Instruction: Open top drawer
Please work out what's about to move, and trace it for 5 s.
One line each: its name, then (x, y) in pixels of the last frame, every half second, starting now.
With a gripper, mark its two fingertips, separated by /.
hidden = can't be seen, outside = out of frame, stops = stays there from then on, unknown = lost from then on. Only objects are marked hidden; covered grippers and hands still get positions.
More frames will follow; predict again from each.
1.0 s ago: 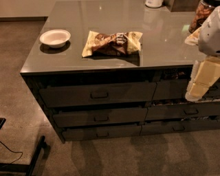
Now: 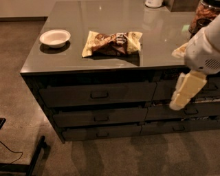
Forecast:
robot gripper: (173, 54)/(175, 108) (153, 65)/(150, 115) (137, 73)/(132, 119) (131, 76)/(124, 120) (130, 76)/(123, 119) (126, 76)/(121, 117) (122, 76)/(118, 114) (120, 76)/(117, 113) (118, 77)/(115, 112) (117, 79)/(115, 111) (117, 80)/(115, 111)

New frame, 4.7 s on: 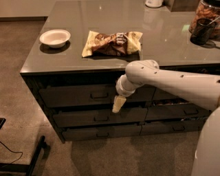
dark gray drawer with metal handle: (98, 94) (98, 94) (98, 94) (98, 94) (98, 96) (98, 99) (98, 101) (98, 102) (98, 102) (98, 104) (98, 104)
robot gripper: (117, 79)/(115, 111) (116, 80)/(115, 112) (116, 81)/(114, 113) (116, 82)/(114, 113) (115, 85)/(114, 108) (115, 89)/(115, 102) (115, 92)/(115, 104) (115, 93)/(115, 108) (114, 94)/(113, 115) (114, 96)/(113, 129) (114, 97)/(114, 132)

